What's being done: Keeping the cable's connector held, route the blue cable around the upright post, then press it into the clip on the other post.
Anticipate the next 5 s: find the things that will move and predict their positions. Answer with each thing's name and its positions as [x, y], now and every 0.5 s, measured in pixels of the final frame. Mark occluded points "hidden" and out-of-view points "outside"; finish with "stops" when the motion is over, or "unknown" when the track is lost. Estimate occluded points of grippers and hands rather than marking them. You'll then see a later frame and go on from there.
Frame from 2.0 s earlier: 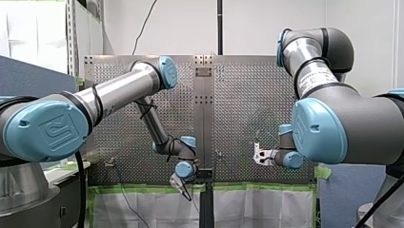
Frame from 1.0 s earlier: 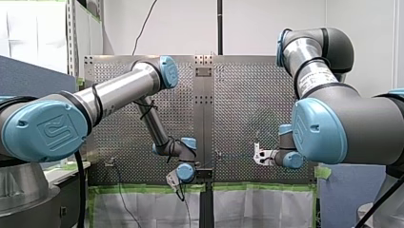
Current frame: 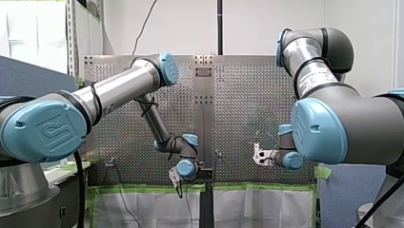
blue cable: [186, 190] [181, 184] [178, 178] [180, 168] [177, 161] [174, 152] [171, 140] [170, 128] [168, 119] stops
robot's left gripper: [197, 167] [194, 160] [191, 152] [193, 132] [191, 116] [191, 96] [183, 76] [175, 58] [164, 41] [155, 38] [148, 43]

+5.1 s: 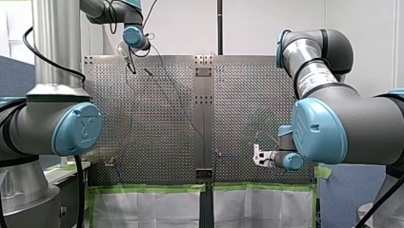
blue cable: [167, 118] [167, 119] [166, 121] [166, 127] stops
robot's left gripper: [147, 43] [140, 52] [132, 58] [131, 67] [129, 76] [131, 80] [135, 82] [134, 85] [135, 79] [135, 77] [136, 72]

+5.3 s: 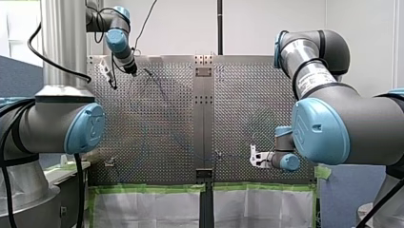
robot's left gripper: [134, 70] [131, 56] [139, 49] [148, 51] [157, 70] [162, 93] [164, 116] [169, 130] [175, 140] [177, 142] [177, 142]

